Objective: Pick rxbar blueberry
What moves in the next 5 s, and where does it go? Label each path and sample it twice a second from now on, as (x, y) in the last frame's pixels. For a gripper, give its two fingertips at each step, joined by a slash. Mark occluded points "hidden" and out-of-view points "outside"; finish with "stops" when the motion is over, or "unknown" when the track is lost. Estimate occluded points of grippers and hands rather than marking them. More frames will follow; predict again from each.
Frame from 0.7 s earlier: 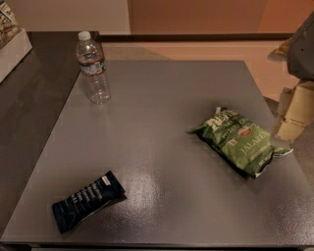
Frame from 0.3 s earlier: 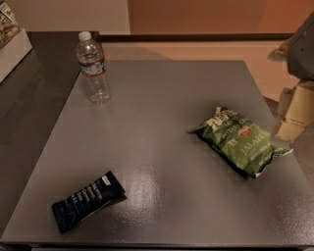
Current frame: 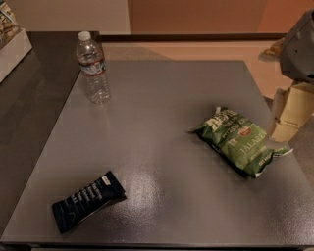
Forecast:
robot gripper: (270, 144)/(260, 58) (238, 149)/(222, 60) (205, 156)/(182, 69) (175, 170)/(144, 85) (154, 194)/(116, 109) (137, 207)/(100, 125) (125, 217)/(89, 135) (121, 225)/(84, 143) (118, 229)/(80, 149) (114, 229)/(79, 157) (105, 221)/(82, 170)

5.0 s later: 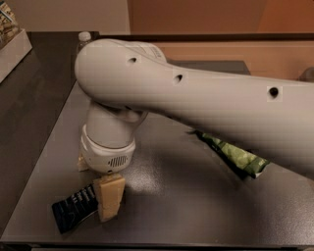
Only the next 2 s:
dark blue snack bar: (89, 201) (90, 193) (91, 186) (94, 159) (95, 129)
robot gripper: (105, 221)/(82, 170) (104, 206)/(87, 170) (102, 192)/(92, 170) (106, 166)/(95, 145) (108, 136)/(98, 116)

